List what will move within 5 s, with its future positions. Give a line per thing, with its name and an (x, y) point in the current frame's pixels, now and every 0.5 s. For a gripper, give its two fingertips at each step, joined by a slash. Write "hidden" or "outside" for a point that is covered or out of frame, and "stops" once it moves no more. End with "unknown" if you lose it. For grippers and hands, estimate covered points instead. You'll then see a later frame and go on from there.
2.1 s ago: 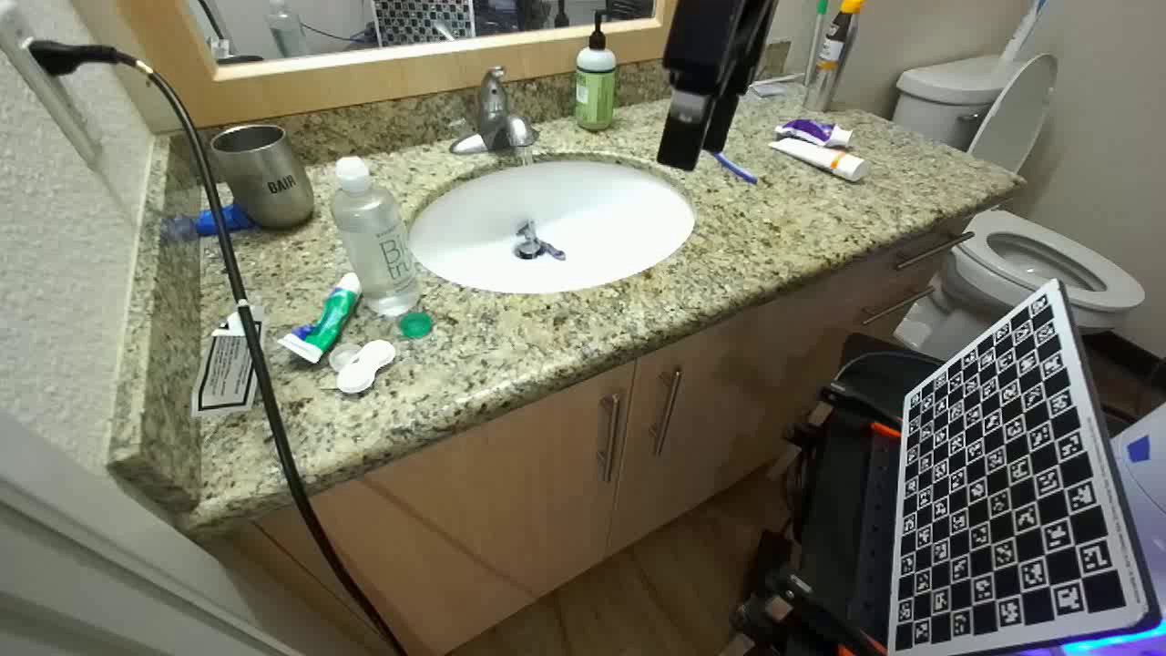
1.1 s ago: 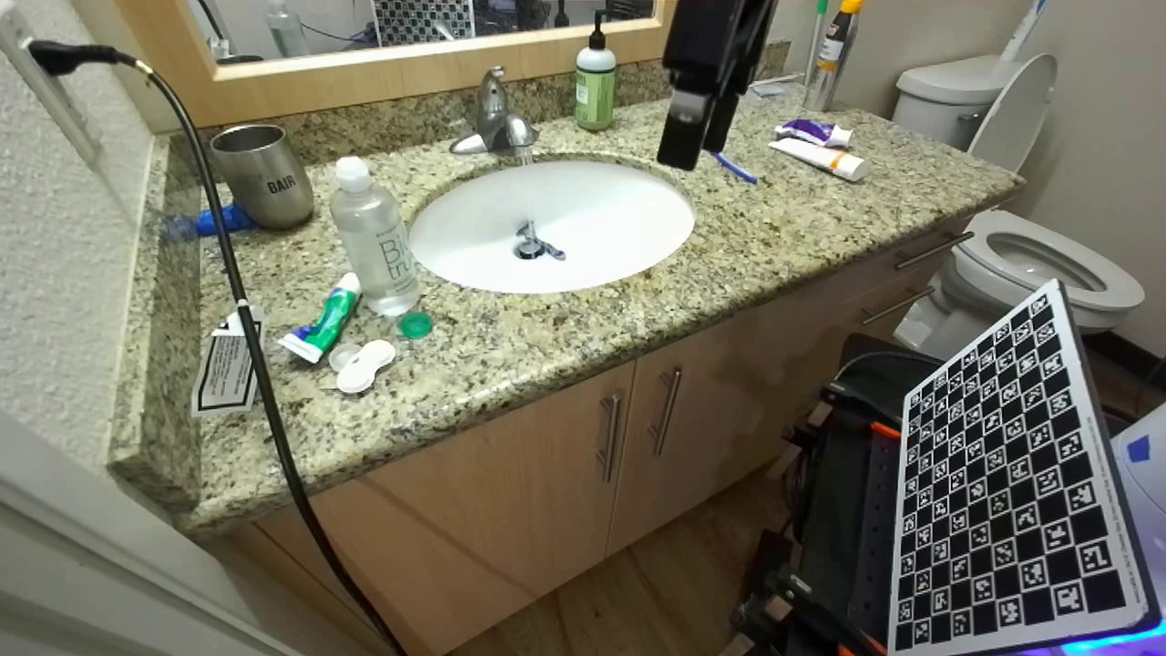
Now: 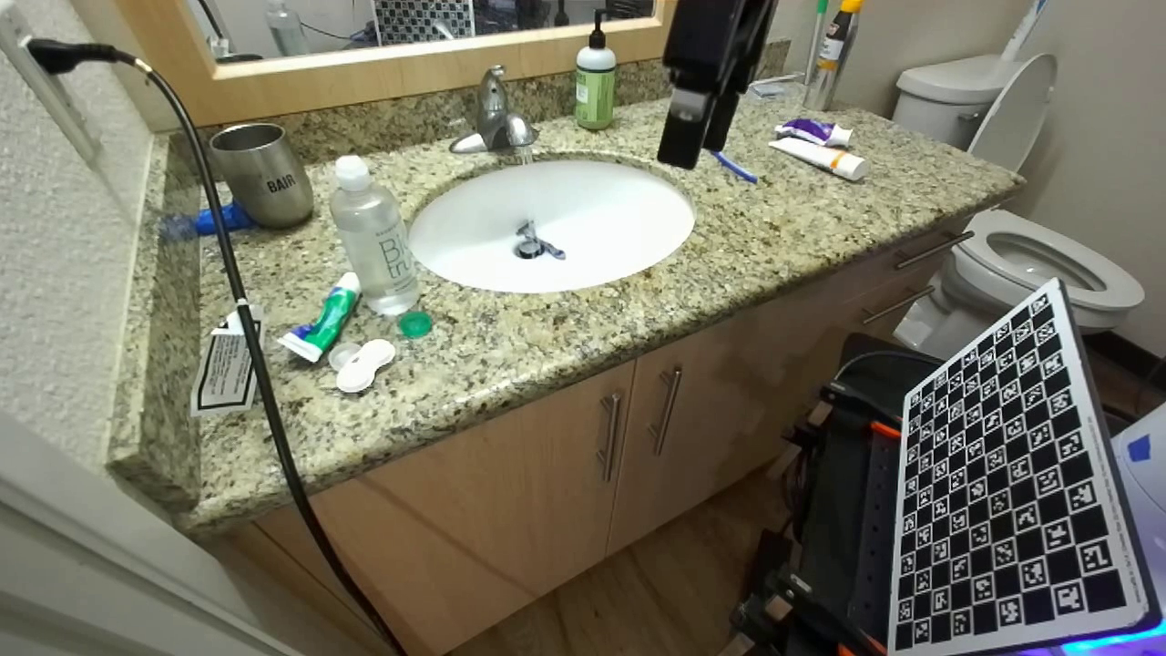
black robot gripper: (676, 164)/(712, 149) (588, 77)/(650, 89) outside outside outside outside outside outside outside (602, 19)/(629, 36) (599, 21)/(625, 35)

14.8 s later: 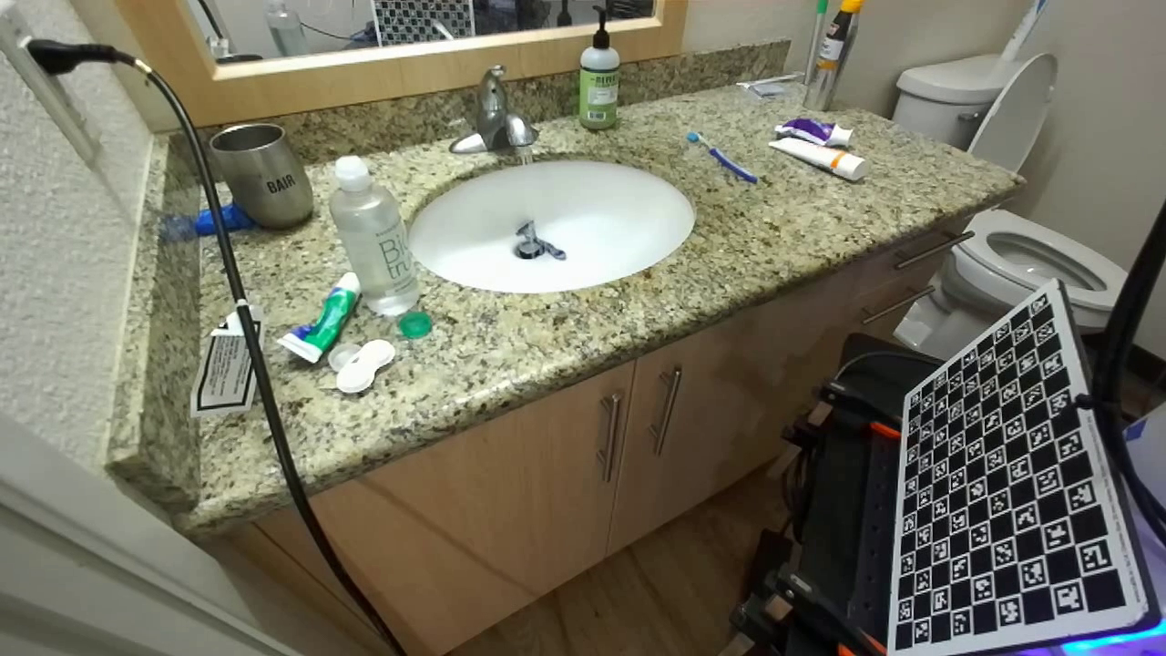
black robot gripper: outside outside outside outside outside (576, 14)/(632, 16) (572, 60)/(630, 58) (563, 40)/(620, 42) (570, 36)/(627, 38) (578, 42)/(620, 44) (590, 40)/(609, 40)

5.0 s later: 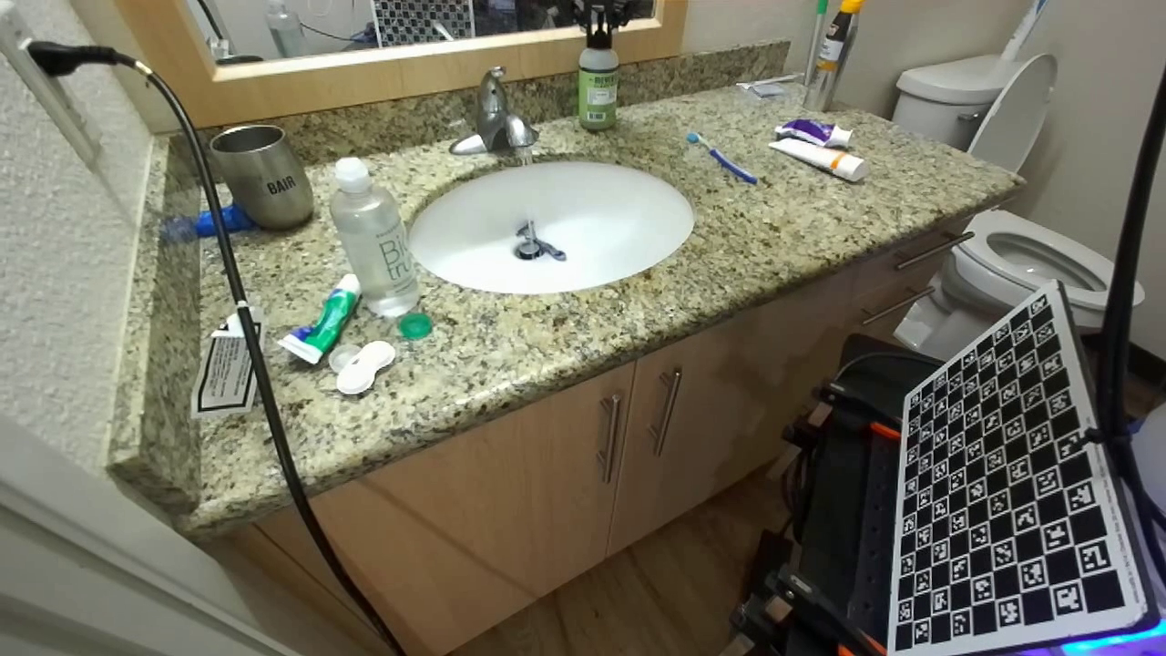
green soap pump bottle: (598, 80) (624, 66) (685, 49) (765, 30) (844, 11) (846, 32) (839, 50) (849, 52) (854, 47) (854, 34) (852, 27)
black robot gripper: (590, 40)/(609, 40) (615, 25)/(632, 25) outside outside outside (840, 11)/(854, 15) (845, 11)/(859, 15) (854, 12)/(868, 16) (860, 13)/(873, 16) outside outside

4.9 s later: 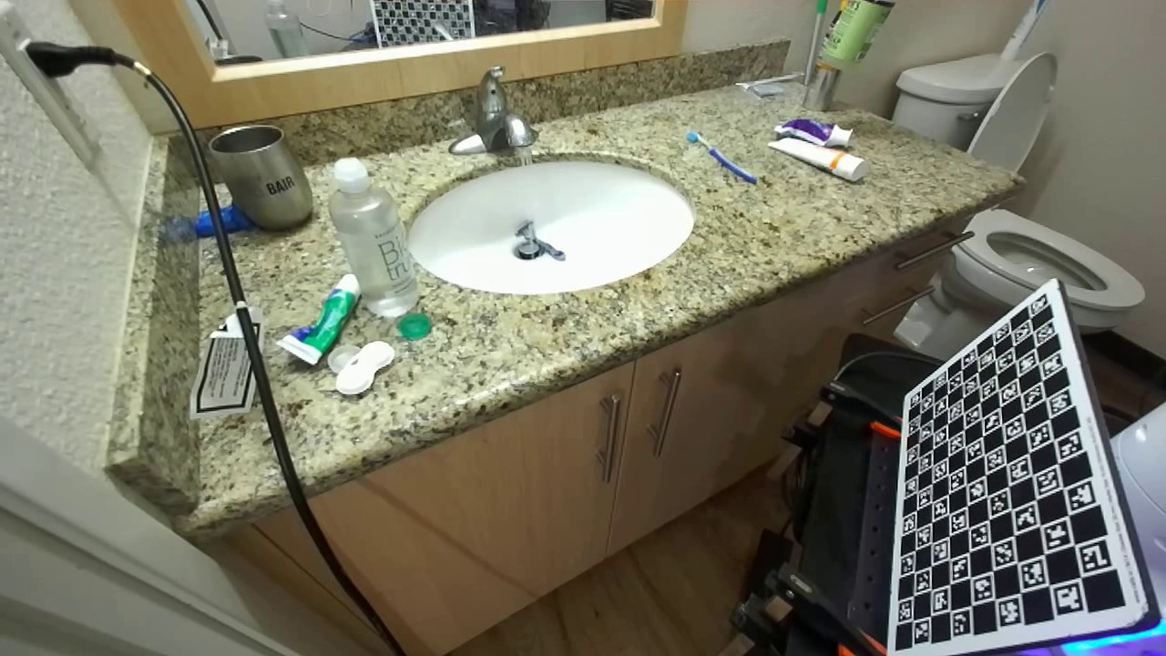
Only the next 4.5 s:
green soap pump bottle: (854, 24) (847, 37) (840, 49) (840, 50) (840, 55) (836, 64) (832, 72) stops
black robot gripper: outside outside (851, 11)/(864, 15) (851, 12)/(864, 16) (849, 17)/(861, 21) (841, 27)/(855, 32) (834, 36)/(849, 42) (833, 39)/(847, 45) (831, 36)/(853, 40) (826, 30)/(868, 29)

